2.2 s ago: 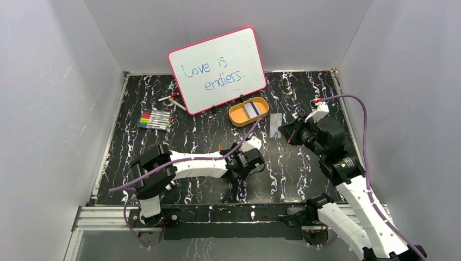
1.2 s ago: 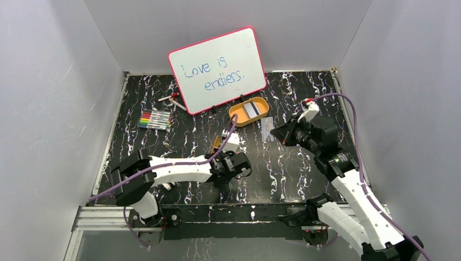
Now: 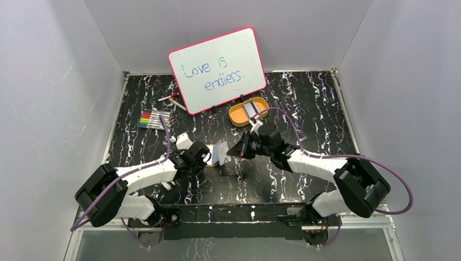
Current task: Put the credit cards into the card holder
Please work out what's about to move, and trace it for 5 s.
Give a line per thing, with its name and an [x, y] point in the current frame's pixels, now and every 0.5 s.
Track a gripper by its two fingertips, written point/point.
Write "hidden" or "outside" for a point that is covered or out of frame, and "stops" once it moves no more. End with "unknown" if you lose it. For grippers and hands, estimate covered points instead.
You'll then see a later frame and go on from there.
orange card holder: [215, 154] [217, 154] [219, 154] stops
robot's left gripper: [200, 164]/[201, 164] [206, 164]/[207, 164] [205, 166]/[206, 165] [204, 154]/[209, 152] [227, 151]/[229, 151] [215, 155]/[216, 155] [205, 160]/[206, 160] stops

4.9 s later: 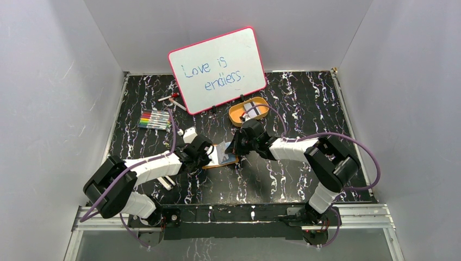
silver credit card: [223, 153] [224, 153] [224, 154] [224, 154] [223, 153] [223, 153] [222, 154] [222, 154] [220, 154] [219, 154] [228, 142]
robot's right gripper: [226, 152]/[226, 152] [227, 154]/[227, 154] [228, 153]/[228, 153] [226, 153]/[226, 153] [228, 151]/[228, 151] [227, 152]/[227, 152] [226, 154]/[226, 154] [225, 154]/[225, 154] [223, 155]/[223, 155] [220, 156]/[220, 156] [229, 141]/[229, 141]

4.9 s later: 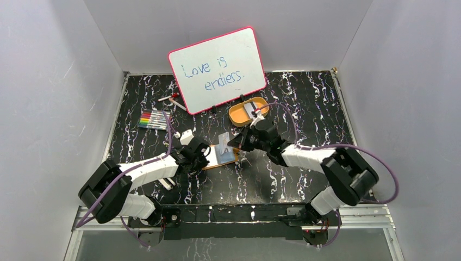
silver credit card: [225, 143] [238, 136] [247, 134] [252, 134] [254, 133] [254, 134] [250, 139] [235, 148] hidden hidden hidden
orange card holder: [220, 156] [219, 156] [219, 156] [219, 157] [219, 157] [218, 157] [212, 158] [205, 159] [203, 160] [202, 161] [199, 160]
robot's left gripper: [204, 163]/[205, 162] [201, 158]/[211, 155] [214, 151]/[223, 149] [218, 157]/[231, 157] [221, 156]/[228, 157] [219, 153]/[221, 153] [207, 160]/[212, 160] [200, 162]/[204, 161] [198, 161]/[202, 160] [197, 161]/[201, 160] [194, 159]/[201, 157]
robot's right gripper: [228, 144]/[228, 144] [240, 136]/[240, 136] [253, 133]/[253, 133] [256, 134]/[256, 134] [258, 134]/[258, 134] [258, 136]/[258, 136] [255, 141]/[255, 141] [236, 153]/[236, 153] [217, 153]/[217, 153] [212, 157]/[212, 157] [211, 157]/[211, 157]

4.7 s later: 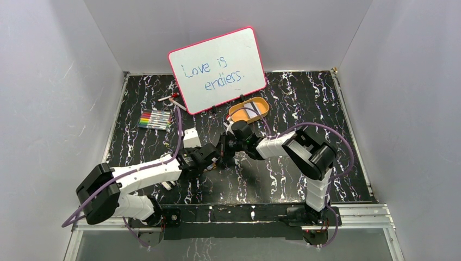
silver credit card: hidden hidden [209, 158] [209, 158] [217, 161] [222, 161] [223, 160] [224, 158] [223, 153] [222, 148] [222, 153]
orange card holder: [201, 161] [198, 160] [200, 161] [200, 161] [213, 157] [218, 155] stops
robot's left gripper: [195, 161]/[199, 160] [205, 157]/[212, 156] [182, 158]/[197, 152] [179, 165]/[189, 160] [202, 161]/[203, 160] [209, 159]/[211, 159] [199, 153]/[204, 151] [210, 159]/[211, 159] stops
robot's right gripper: [210, 156]/[210, 156] [212, 158]/[212, 158] [213, 158]/[213, 158] [213, 158]/[213, 158] [218, 159]/[218, 159] [227, 160]/[227, 160] [227, 158]/[227, 158] [228, 158]/[228, 158] [222, 144]/[222, 144] [225, 147]/[225, 147] [226, 153]/[226, 153]

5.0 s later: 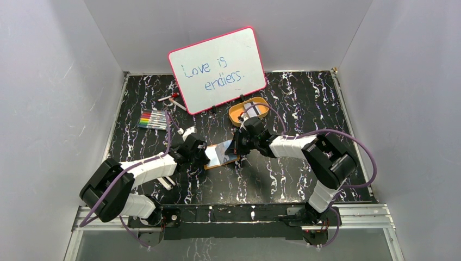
silver credit card: [222, 153] [220, 154] [218, 154] [217, 154] [217, 154] [216, 155] [215, 156] [214, 156] [212, 156] stops
robot's right gripper: [226, 153]/[226, 153] [224, 152]/[224, 152] [223, 153]/[223, 153] [221, 154]/[221, 154] [221, 155]/[221, 155] [220, 155]/[220, 155] [218, 158]/[220, 158] [216, 159]/[219, 159] stops

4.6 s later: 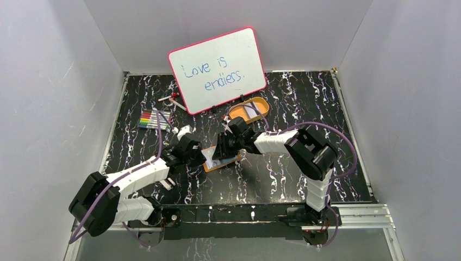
robot's right gripper: [213, 158]/[217, 158] [213, 160]/[216, 160] [213, 159]/[217, 159] [216, 151]/[221, 151] [223, 156]/[229, 156] [224, 160]/[230, 159] [221, 160]/[225, 160] [216, 159]/[220, 159] [219, 156]/[224, 155] [222, 157]/[229, 157] [222, 158]/[229, 158]

